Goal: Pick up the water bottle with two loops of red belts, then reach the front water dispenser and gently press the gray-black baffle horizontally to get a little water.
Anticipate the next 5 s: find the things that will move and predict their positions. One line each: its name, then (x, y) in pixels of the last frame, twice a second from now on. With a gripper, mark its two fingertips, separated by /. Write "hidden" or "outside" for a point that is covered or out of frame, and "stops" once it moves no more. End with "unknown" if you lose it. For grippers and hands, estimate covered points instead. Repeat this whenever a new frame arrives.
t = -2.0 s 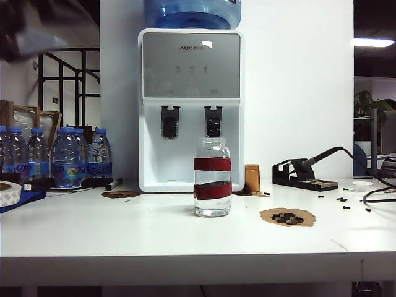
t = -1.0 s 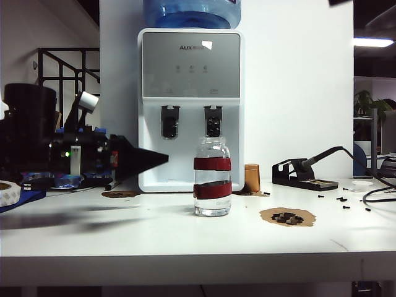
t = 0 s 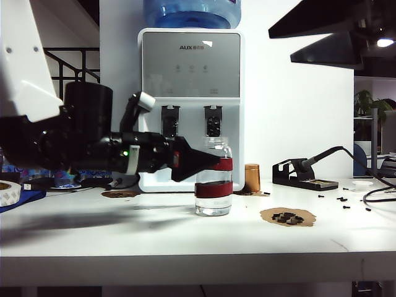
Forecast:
clear bottle with two red bands: (213, 176) (215, 176) (214, 175) (195, 156) (179, 147) (169, 144) (170, 137) (169, 136) (168, 137) (168, 138) (170, 145)
robot's left gripper: (201, 156)/(222, 161) (211, 175)/(233, 182) (215, 175)/(232, 179) (196, 152)/(215, 156) (174, 145)/(194, 147) (164, 144)/(183, 146) (165, 134)/(185, 136) (164, 134)/(184, 136) (163, 134)/(183, 136) (163, 135)/(183, 137) (166, 138)/(186, 137)
robot's right gripper: (267, 32)/(289, 59) (266, 30)/(288, 58) (266, 31)/(288, 60) (258, 33)/(282, 61) (257, 19)/(282, 50) (257, 16)/(281, 50) stops

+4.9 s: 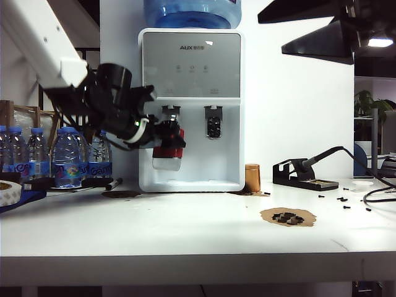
clear bottle with two red bands: (168, 142) (175, 153) (200, 151) (208, 170) (208, 177) (204, 179) (202, 179) stops
robot's left gripper: (166, 143)/(185, 143) (166, 140)/(185, 137) (201, 152)/(222, 150) (211, 176)/(234, 177) (204, 179)/(226, 183) (202, 183)/(224, 188) (203, 186)/(224, 193) (192, 211)/(222, 222) (167, 212)/(187, 222) (79, 126)/(79, 126) outside
robot's right gripper: (257, 15)/(281, 50) outside/(285, 34) (261, 9)/(284, 48) (266, 31)/(295, 61) (272, 56)/(305, 79) (281, 54)/(317, 72) (284, 54)/(320, 71) (283, 50)/(319, 68) (283, 50)/(319, 68) outside outside

